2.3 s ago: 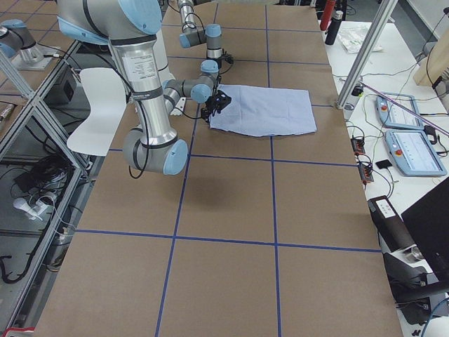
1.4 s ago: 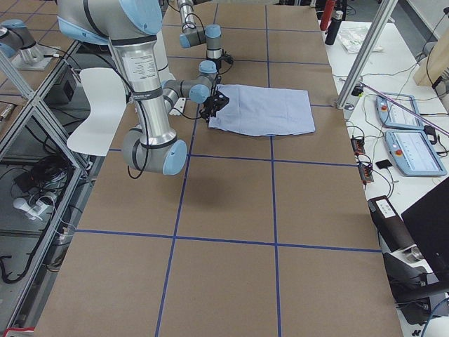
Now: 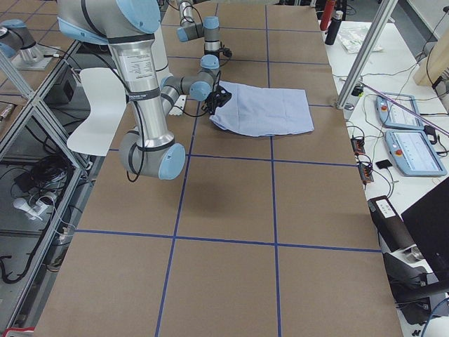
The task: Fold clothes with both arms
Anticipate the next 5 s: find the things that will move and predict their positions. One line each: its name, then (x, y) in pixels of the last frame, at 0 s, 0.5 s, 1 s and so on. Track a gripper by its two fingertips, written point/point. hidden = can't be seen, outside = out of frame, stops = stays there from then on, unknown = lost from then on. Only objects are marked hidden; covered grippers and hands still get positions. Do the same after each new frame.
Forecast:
light blue garment: (260, 110) (246, 105) (232, 100) (223, 97) (226, 97) (230, 98) (233, 99) (237, 100) (240, 100) (243, 101) (244, 102)
robot's left gripper: (214, 85)/(214, 85) (200, 71)/(200, 71) (184, 56)/(184, 56) (183, 50)/(183, 50) (203, 50)/(203, 50) (224, 59)/(225, 59) (230, 64)/(230, 64) (236, 68)/(236, 68) (239, 70)/(239, 70) (240, 70)/(240, 70) (242, 68)/(244, 69)
robot's right gripper: (212, 114)/(212, 115) (202, 103)/(201, 104) (186, 85)/(186, 85) (190, 80)/(190, 80) (209, 77)/(208, 78) (227, 86)/(226, 87) (240, 90)/(240, 91) (247, 94)/(247, 94) (252, 92)/(251, 92) (257, 92)/(257, 93) (263, 88)/(258, 97)

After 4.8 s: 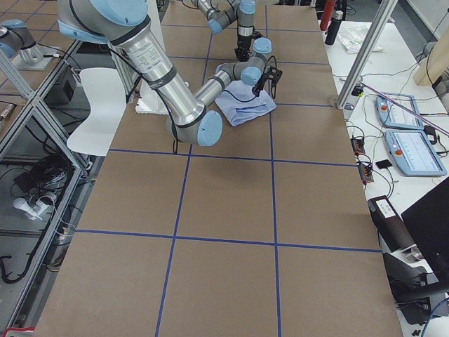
robot's left gripper: (241, 69)/(242, 69) (241, 63)/(248, 67) (244, 58)/(253, 62) (245, 57)/(255, 61) (245, 57)/(255, 61) (245, 57)/(254, 61) (245, 56)/(255, 60) (257, 45)/(265, 49) (273, 22)/(277, 28) outside/(278, 2) outside
robot's right gripper: (260, 91)/(258, 95) (265, 85)/(258, 97) (263, 87)/(256, 99) (252, 91)/(244, 104) (237, 96)/(231, 108) (242, 107)/(235, 119) (250, 104)/(243, 116) (270, 106)/(265, 119) (284, 127)/(284, 142) (284, 166)/(290, 185) (272, 193)/(277, 215)

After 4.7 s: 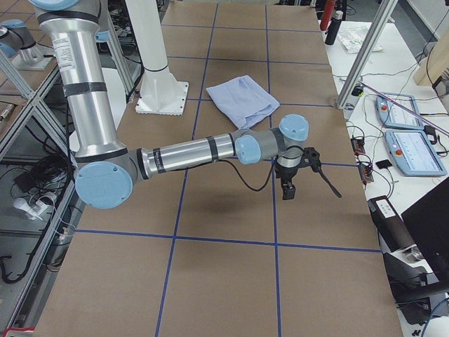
robot's right gripper: (279, 178)/(285, 198) (270, 200)/(274, 222) (260, 216)/(261, 240) (257, 220)/(257, 244) (255, 216)/(254, 240) (251, 218)/(249, 242) (250, 212)/(247, 236) (247, 210)/(244, 234) stops

